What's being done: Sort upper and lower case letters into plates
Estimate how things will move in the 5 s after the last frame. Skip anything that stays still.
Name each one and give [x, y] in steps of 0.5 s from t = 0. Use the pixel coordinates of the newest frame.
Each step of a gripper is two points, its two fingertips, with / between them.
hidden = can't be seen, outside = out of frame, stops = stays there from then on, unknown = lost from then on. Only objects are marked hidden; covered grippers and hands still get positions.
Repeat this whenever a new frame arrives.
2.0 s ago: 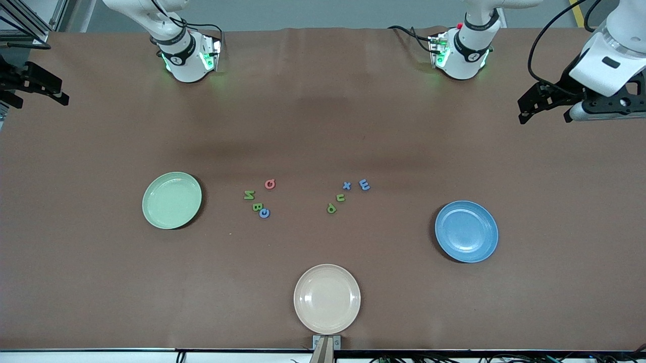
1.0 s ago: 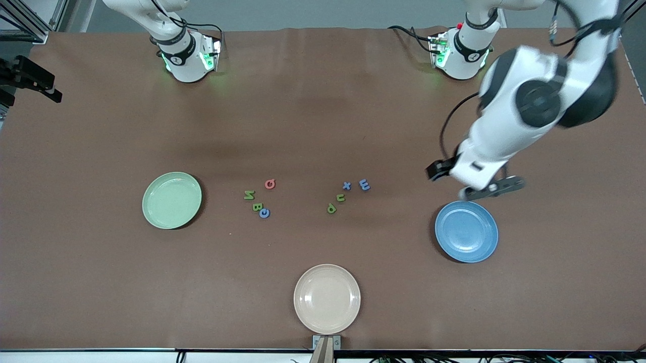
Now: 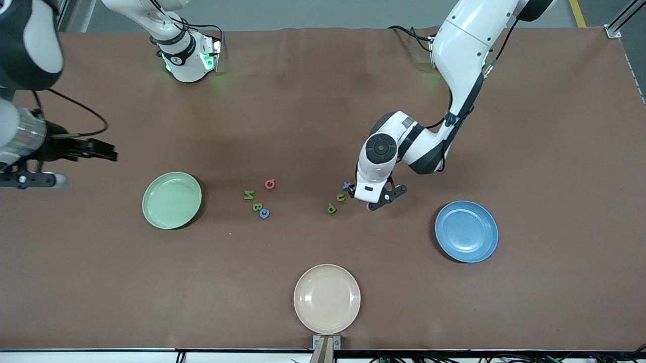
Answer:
green letter N: [249, 195] [249, 195] [249, 195] [249, 195] hidden hidden hidden hidden hidden [179, 189] hidden
robot's left gripper: [357, 194]/[376, 183] [360, 190]/[372, 182] [369, 194]/[375, 190] [434, 225]/[441, 221] [462, 231]/[475, 222] [405, 215]/[427, 199] [349, 192]/[367, 176] [350, 194]/[360, 178] [347, 192]/[355, 176] [345, 192]/[352, 178] [345, 190]/[349, 183]
robot's right gripper: [83, 158]/[119, 158] [172, 183]/[201, 184] [216, 190]/[243, 192] [224, 201]/[250, 203] [238, 197]/[262, 199] [241, 196]/[259, 197] [241, 196]/[251, 197] [191, 204]/[201, 203] [170, 193]/[179, 192] [166, 191]/[185, 189] [190, 188]/[217, 190]

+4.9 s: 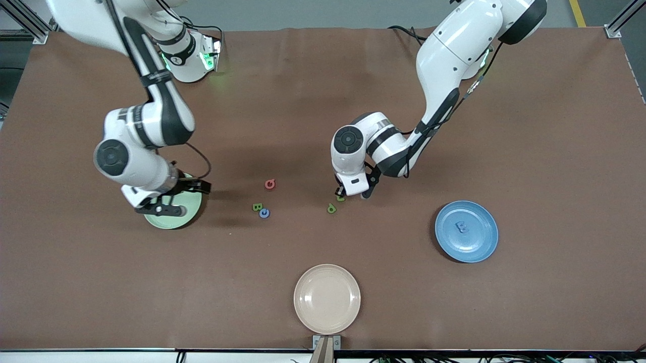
red letter Q: [270, 184] [270, 184] [270, 184] [270, 184] [270, 184] [265, 185] [239, 192] [184, 201] [184, 201] hidden hidden
robot's left gripper: [345, 190]/[349, 183] [364, 206]/[368, 200] [423, 229]/[429, 223] [464, 232]/[471, 226] [454, 235]/[473, 219] [382, 215]/[402, 197] [352, 213]/[364, 195] [339, 206]/[348, 188] [338, 205]/[345, 190] [338, 202]/[342, 195] [385, 229]/[389, 221]
robot's right gripper: [181, 189]/[209, 191] [246, 178]/[272, 185] [259, 183]/[282, 190] [261, 182]/[278, 187] [262, 182]/[278, 186] [266, 183]/[275, 185] [233, 191]/[243, 192] [174, 202]/[185, 202] [180, 200]/[190, 200] [173, 201]/[198, 202] [212, 205]/[238, 211]

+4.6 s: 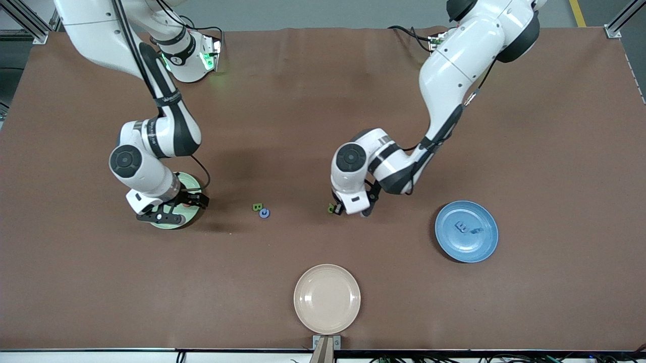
blue letter G: [264, 213] [264, 213] [264, 213] [265, 213] [274, 212] stops
robot's left gripper: [341, 206]/[344, 199] [406, 234]/[411, 226] [461, 239]/[468, 232] [447, 242]/[465, 224] [361, 218]/[382, 199] [326, 217]/[344, 198] [320, 217]/[335, 198] [325, 217]/[337, 202] [327, 215]/[335, 205] [329, 214]/[333, 208] [356, 222]/[361, 215]
robot's right gripper: [177, 204]/[203, 206] [220, 207]/[246, 213] [229, 212]/[254, 218] [231, 212]/[255, 219] [242, 208]/[265, 215] [246, 207]/[271, 211] [246, 209]/[270, 210] [249, 208]/[270, 208] [250, 207]/[269, 208] [251, 208]/[266, 209] [254, 208]/[263, 208]

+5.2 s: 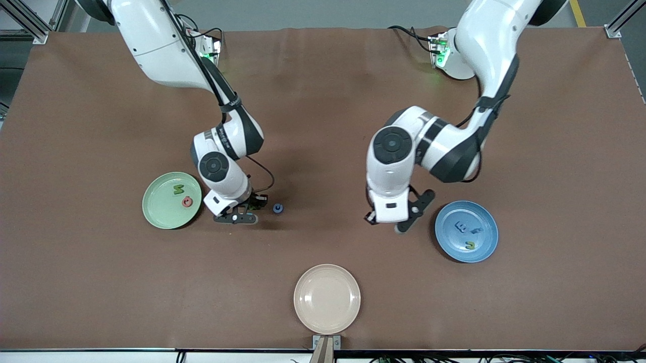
robot's left gripper: [379, 219]/[385, 212] [433, 218]/[439, 212] [454, 226]/[460, 221] [462, 229]/[469, 225] [460, 230]/[467, 226] [458, 234]/[476, 222] [458, 237]/[486, 223] [479, 213]/[514, 204] [498, 184]/[540, 179] [541, 139]/[586, 137] [547, 126]/[592, 124]
robot's right gripper: [249, 207]/[259, 207] [185, 208]/[196, 207] [150, 203]/[159, 201] [154, 200]/[164, 197] [150, 199]/[175, 196] [204, 201]/[231, 203] [254, 202]/[278, 209] [266, 205]/[285, 211] [271, 207]/[283, 211] [269, 210]/[278, 213] [217, 218]/[227, 220]

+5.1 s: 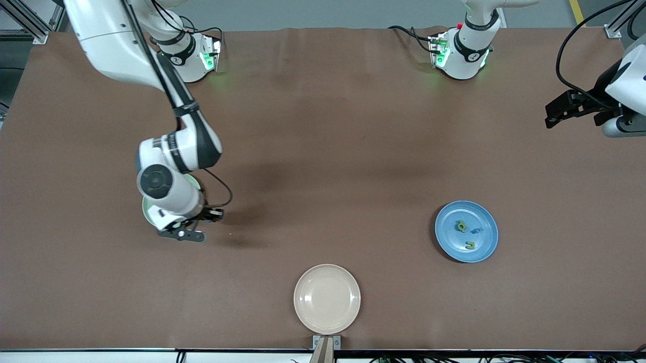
robot's right gripper: [206, 218]/[216, 219] [169, 218]/[179, 218] [166, 213]/[176, 213] [167, 209]/[177, 208] [143, 210]/[171, 209] [89, 193]/[123, 191] [63, 186]/[99, 185] [47, 188]/[86, 187] [49, 175]/[87, 174] [49, 153]/[88, 151] [36, 137]/[77, 135]

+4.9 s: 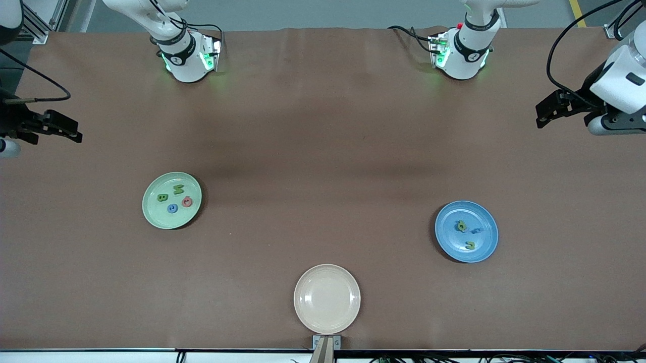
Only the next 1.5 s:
robot's right gripper: [40, 141]/[80, 139] [31, 126]/[73, 124] [23, 115]/[66, 113] [16, 104]/[60, 102]

